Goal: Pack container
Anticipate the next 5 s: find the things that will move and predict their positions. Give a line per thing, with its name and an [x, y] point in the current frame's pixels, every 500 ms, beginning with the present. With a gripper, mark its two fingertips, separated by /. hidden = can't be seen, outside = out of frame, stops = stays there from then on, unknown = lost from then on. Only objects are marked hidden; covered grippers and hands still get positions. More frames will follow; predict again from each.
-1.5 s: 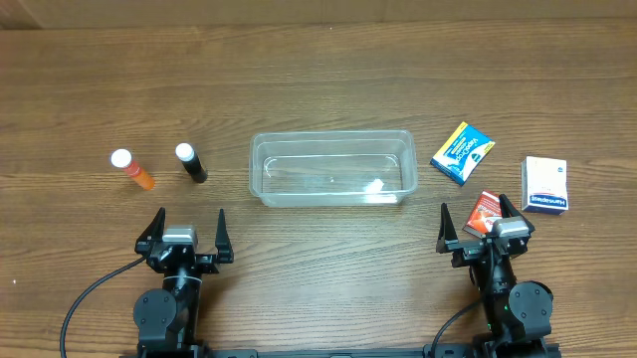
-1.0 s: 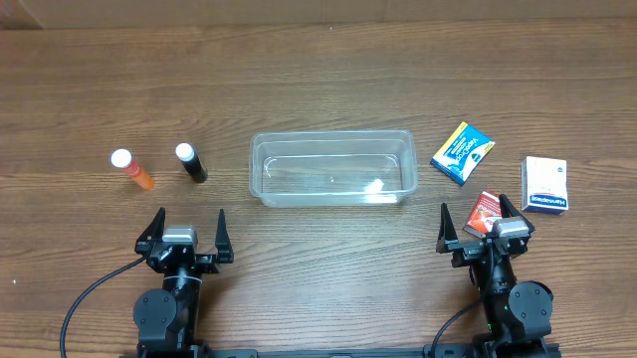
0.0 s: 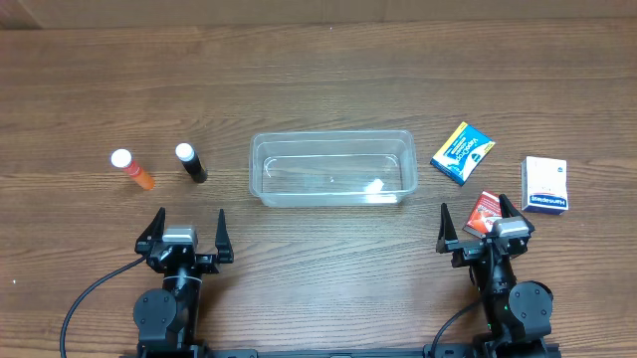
dark bottle with white cap: [191, 163] [191, 163] [191, 163] [191, 163] [191, 163] hidden [275, 162] [272, 161] stops
robot's left gripper: [166, 210]/[220, 211] [154, 203]/[211, 200] [153, 176]/[210, 167] [144, 159]/[198, 145] [183, 161]/[201, 156] [188, 152]/[200, 149] [270, 154]/[283, 154] [257, 152]/[280, 152] [243, 133]/[289, 133] [72, 168]/[121, 132] [115, 185]/[151, 161]
robot's right gripper: [444, 205]/[498, 198] [442, 203]/[493, 197] [434, 174]/[487, 173] [437, 177]/[489, 179] stops

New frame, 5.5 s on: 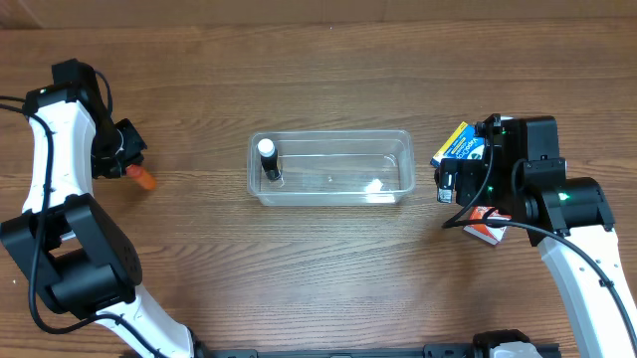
orange tube with white cap: [134, 170] [237, 166] [269, 175] stops
blue and yellow box: [463, 153] [463, 153] [463, 153] [463, 153] [463, 153] [463, 153] [463, 153] [464, 154] [471, 151] [411, 155] [373, 162]
robot's left gripper: [129, 170]/[137, 165] [223, 162]/[235, 160] [261, 169]/[271, 169] [252, 173]/[280, 171] [178, 153]/[239, 142] [151, 163]/[212, 146] [154, 161]/[215, 145] stops
robot's right gripper: [437, 176]/[489, 178] [437, 176]/[489, 178] [437, 177]/[489, 178] [437, 177]/[489, 178] [458, 146]/[513, 160] [455, 120]/[500, 141] [445, 140]/[488, 157] [441, 154]/[481, 169] [450, 159]/[482, 169] [371, 155]/[407, 148] [359, 170]/[394, 164]

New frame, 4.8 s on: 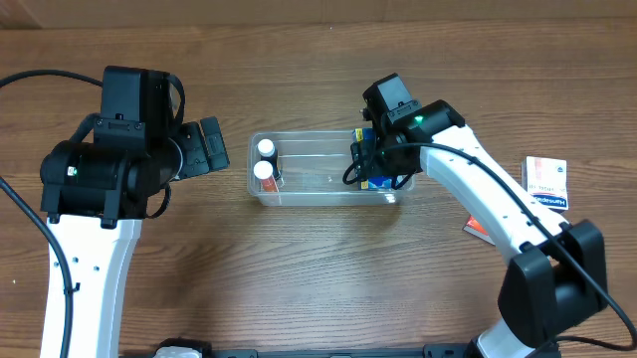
blue and yellow box: [374, 159] [370, 166] [367, 172] stops
white bandage box: [544, 185] [544, 185] [544, 185] [544, 185] [543, 185] [558, 145] [405, 141] [327, 155] [327, 171] stops
robot's right gripper: [359, 169]/[393, 164] [355, 171]/[401, 164] [561, 95]/[619, 122] [542, 156]/[594, 166] [518, 190]/[559, 195] [542, 158]/[572, 168] [369, 143]/[400, 138] [311, 168]/[339, 167] [304, 175]/[350, 172] [512, 132]/[564, 165] [478, 202]/[522, 226]

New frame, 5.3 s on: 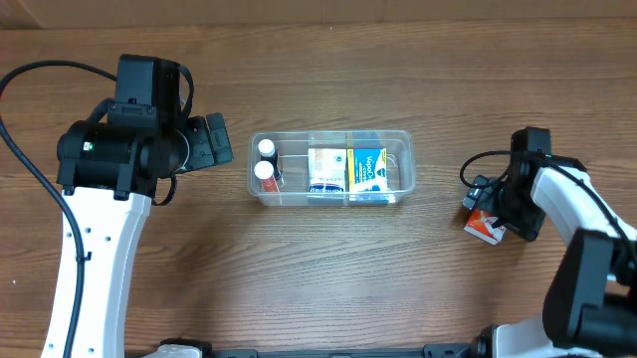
red medicine box: [490, 218] [479, 192] [442, 128] [389, 156] [386, 166] [386, 171] stops
robot's left gripper: [161, 156]/[220, 141] [161, 156]/[220, 141] [121, 166]/[185, 145] [92, 177]/[153, 146] [93, 178]/[153, 148] [96, 172]/[157, 144] [144, 132]/[202, 128] [135, 219]/[200, 218] [147, 259]/[209, 258] stops
robot's right gripper: [472, 207]/[515, 229] [475, 214]/[502, 228] [404, 131]/[437, 132] [374, 158]/[403, 156] [368, 167]/[397, 165] [366, 132]/[415, 129] [446, 71]/[500, 81] [477, 185]/[533, 199] [472, 216]/[527, 229] [464, 219]/[519, 222] [443, 205]/[495, 197]

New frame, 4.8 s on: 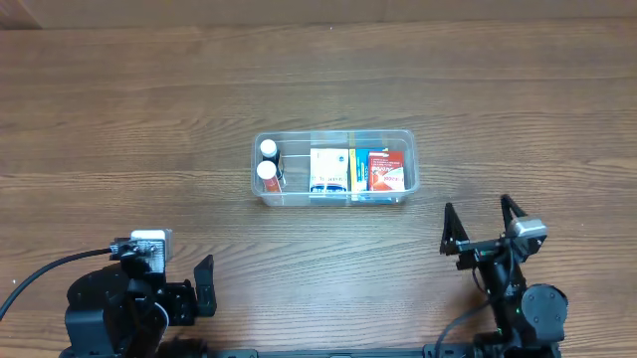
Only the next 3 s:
robot's left gripper: [149, 259]/[211, 258] [149, 259]/[211, 258] [149, 259]/[211, 258] [158, 249]/[216, 248] [165, 209]/[220, 212] stops

